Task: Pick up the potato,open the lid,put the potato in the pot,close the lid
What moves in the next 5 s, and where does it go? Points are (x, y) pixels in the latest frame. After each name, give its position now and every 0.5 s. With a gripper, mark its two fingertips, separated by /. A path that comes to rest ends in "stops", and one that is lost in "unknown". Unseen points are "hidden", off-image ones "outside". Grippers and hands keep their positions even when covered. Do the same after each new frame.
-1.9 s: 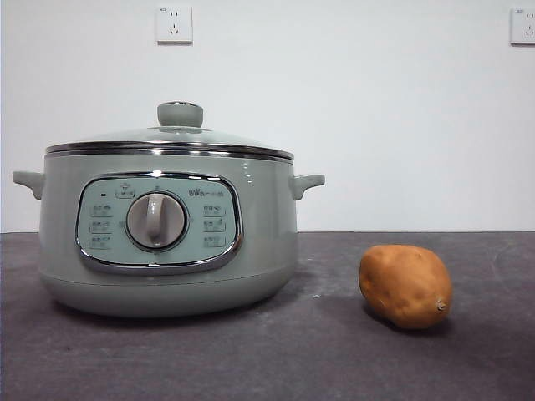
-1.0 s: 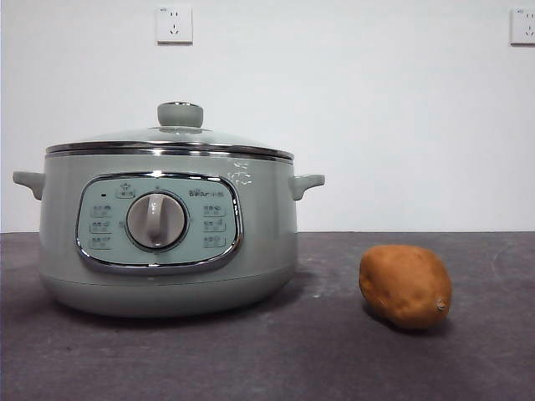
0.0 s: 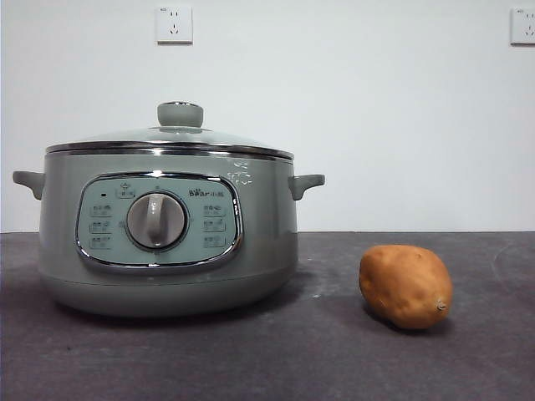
orange-brown potato: (405, 287) (405, 287) (405, 286) (421, 231) (447, 157) (453, 152) (431, 135) (360, 104) (232, 86) hidden hidden
glass pot lid with knob: (171, 137) (171, 137) (171, 137) (171, 137) (171, 137) (170, 136) (156, 86) (147, 55) hidden hidden hidden
left gripper: outside outside outside (35, 38)/(71, 0) (118, 76)/(160, 42) (159, 124)/(207, 117) (142, 64)/(189, 56) (132, 28)/(178, 19) outside outside outside
right gripper: outside (350, 221)/(439, 230) (358, 264)/(431, 261) (378, 234)/(444, 226) (400, 160)/(472, 155) (405, 157)/(479, 150) (388, 137)/(460, 131) (324, 102)/(390, 106) (198, 91)/(254, 106) (171, 159)/(226, 174) (167, 144)/(220, 161)

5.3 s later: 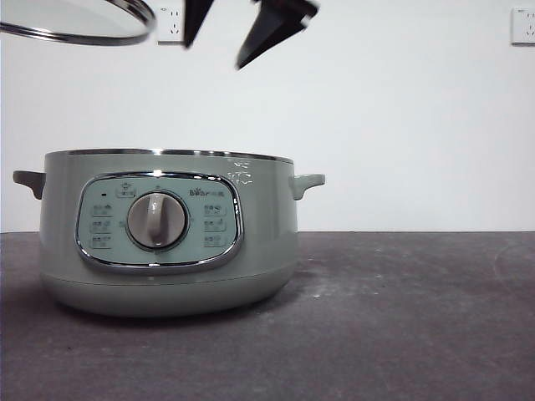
glass pot lid with knob: (46, 10) (132, 91) (164, 129) (174, 136) stops
left gripper: outside (127, 63)/(172, 61) (155, 110)/(199, 107) (164, 123)/(208, 119) (161, 112)/(211, 104) outside outside (90, 1)/(113, 0) outside outside outside
right gripper: (186, 47)/(238, 68) outside outside outside outside outside (421, 30)/(429, 38) (422, 32)/(430, 40) stops

